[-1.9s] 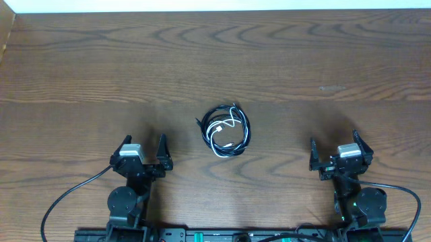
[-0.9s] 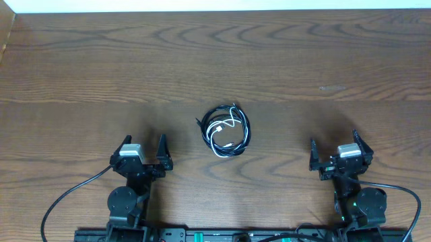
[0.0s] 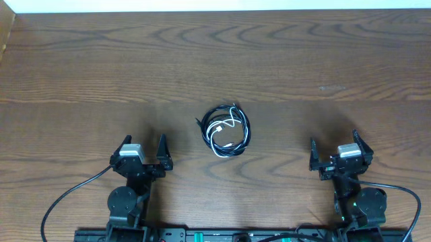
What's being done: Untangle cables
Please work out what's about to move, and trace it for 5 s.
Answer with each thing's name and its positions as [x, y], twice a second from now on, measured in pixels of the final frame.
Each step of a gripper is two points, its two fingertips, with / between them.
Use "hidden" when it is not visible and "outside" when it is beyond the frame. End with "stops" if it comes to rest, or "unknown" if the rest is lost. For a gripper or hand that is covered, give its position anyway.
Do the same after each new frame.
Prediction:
robot's left gripper: [131, 138]/[163, 137] [131, 139]/[163, 139] [132, 133]/[165, 131] [142, 144]/[173, 142] [151, 129]/[181, 129] [182, 119]/[200, 121] [200, 129]/[213, 133] [206, 130]/[207, 130] [202, 117]/[223, 119] [202, 114]/[222, 123] [213, 123]/[215, 124]
robot's right gripper: [312, 138]/[351, 131] [310, 140]/[347, 132] [311, 134]/[349, 125] [303, 121]/[338, 111] [273, 120]/[302, 103] [241, 145]/[267, 124] [248, 142]/[275, 124] [247, 143]/[275, 124] [244, 146]/[271, 127] stops

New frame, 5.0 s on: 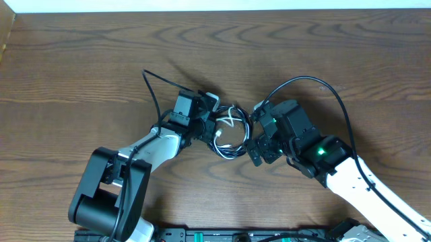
black cable: [228, 131] [234, 122] [237, 122] [238, 125] [238, 125] [237, 125] [237, 126] stops
white cable: [229, 131] [233, 121] [237, 120] [236, 122] [236, 123] [236, 123] [236, 124] [235, 124] stops
robot's left gripper: [213, 123]/[215, 124] [217, 120]/[218, 120] [222, 124]/[223, 123] [222, 131]/[223, 130] [222, 131]/[223, 130] [221, 131]/[223, 131] [221, 132]/[222, 131] [222, 133]/[223, 132] [221, 133]/[222, 132] [218, 132]/[219, 131] [212, 132]/[213, 132]
robot's right gripper: [244, 144]/[271, 126] [245, 147]/[273, 131] [241, 139]/[268, 150] [245, 135]/[259, 147] [246, 143]/[253, 153] [246, 141]/[251, 149] [244, 142]/[250, 151] [246, 144]/[251, 152] [248, 147]/[248, 147] [248, 137]/[248, 137] [260, 135]/[261, 136]

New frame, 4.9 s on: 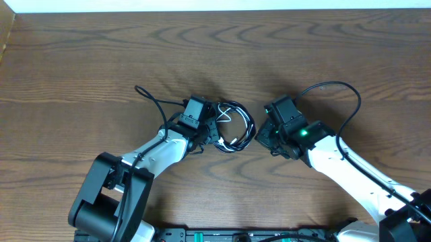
black cable: [234, 126] [234, 128] [236, 129] [240, 130] [243, 129] [245, 129] [245, 128] [238, 129] [243, 128] stops
white cable: [232, 126] [234, 127] [235, 129] [239, 129] [242, 128] [244, 127] [243, 127] [237, 128] [241, 124] stops
robot's left gripper: [212, 132]/[213, 132] [214, 130]/[215, 129] [218, 131]/[219, 131] [224, 128]/[226, 129] [228, 127]/[229, 127] [232, 125]/[233, 125] [232, 125]/[233, 125] [218, 128]/[219, 128] [224, 122]/[225, 122] [229, 123]/[230, 123] [229, 123]/[230, 123]
robot's right gripper: [264, 138]/[264, 138] [229, 144]/[247, 142] [233, 152]/[243, 144] [234, 150]/[241, 143] [235, 152]/[242, 145] [237, 155]/[243, 150] [241, 153]/[241, 153] [271, 140]/[271, 140] [260, 140]/[278, 135] [235, 152]/[248, 144] [238, 151]/[238, 151]

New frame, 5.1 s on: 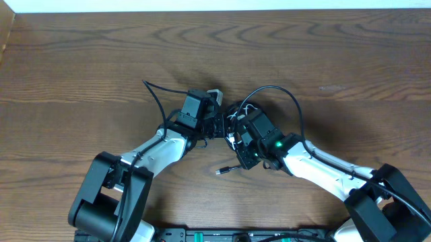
black cable: [243, 131] [242, 131] [239, 124] [242, 138] [247, 132] [253, 129] [254, 128] [236, 120] [223, 118] [229, 126] [228, 126]
white cable: [243, 124] [239, 130] [240, 118] [240, 131] [245, 128] [253, 125] [260, 122] [245, 112] [236, 105] [245, 108] [244, 108]
robot's left gripper: [229, 123]/[230, 123] [227, 119]/[228, 119] [228, 114]/[229, 114] [228, 129]/[229, 128] [238, 123]/[239, 123] [238, 120]/[240, 120] [238, 121]/[239, 121] [204, 101]/[205, 101] [236, 105]/[237, 105] [248, 89]/[248, 90] [246, 78]/[246, 78]
robot's right gripper: [239, 151]/[239, 151] [240, 161]/[240, 161] [258, 157]/[273, 150] [258, 130]/[275, 131] [265, 128]/[265, 128] [273, 96]/[273, 96] [313, 111]/[313, 111] [350, 108]/[351, 108] [279, 107]/[294, 107] [254, 115]/[269, 111] [248, 119]/[263, 113]

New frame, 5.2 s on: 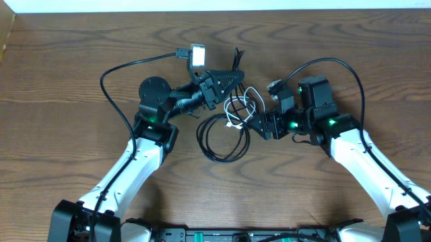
black cable: [227, 126] [225, 124] [227, 121] [264, 110] [294, 108] [295, 123] [295, 124] stops
white cable: [242, 108] [242, 109] [245, 113] [267, 107] [306, 105] [313, 106] stops
robot's left gripper: [242, 72]/[243, 72] [252, 78]/[252, 78] [244, 88]/[258, 92] [219, 119]/[241, 123] [211, 118]/[234, 123] [230, 114]/[254, 125] [219, 126]/[245, 134] [207, 126]/[235, 132] stops
robot's right gripper: [249, 123]/[264, 116] [240, 111]/[253, 100] [261, 97]/[261, 97] [339, 73]/[339, 73] [372, 30]/[372, 30] [351, 26]/[351, 26] [314, 85]/[323, 85] [291, 112]/[306, 112] [275, 136]/[288, 131] [277, 136]/[283, 133] [281, 141]/[283, 140]

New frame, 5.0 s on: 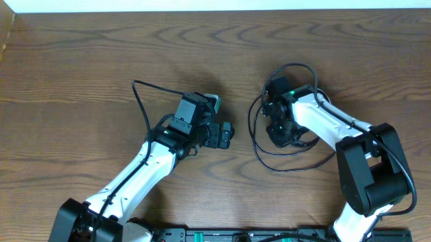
black cable: [294, 128] [283, 123] [255, 101] [250, 90] [277, 89] [306, 90] [297, 91] [276, 88] [271, 91] [265, 94] [261, 96]
white cable: [312, 106] [300, 111] [278, 106] [272, 103] [294, 109] [321, 117] [310, 120] [278, 126] [272, 130] [267, 134] [263, 136]
robot's left gripper: [207, 126]/[234, 132] [207, 126]/[234, 132] [207, 126]/[234, 132] [211, 114]/[239, 121] [209, 118]/[238, 125] [213, 109]/[241, 116] [253, 76]/[272, 94] [263, 76]/[280, 98] [264, 72]/[282, 94] [285, 92]/[290, 98] [245, 80]/[246, 80]
robot's right gripper: [281, 141]/[283, 140] [269, 117]/[269, 117] [269, 43]/[269, 43] [288, 15]/[288, 15] outside outside outside outside outside outside [311, 0]/[330, 2]

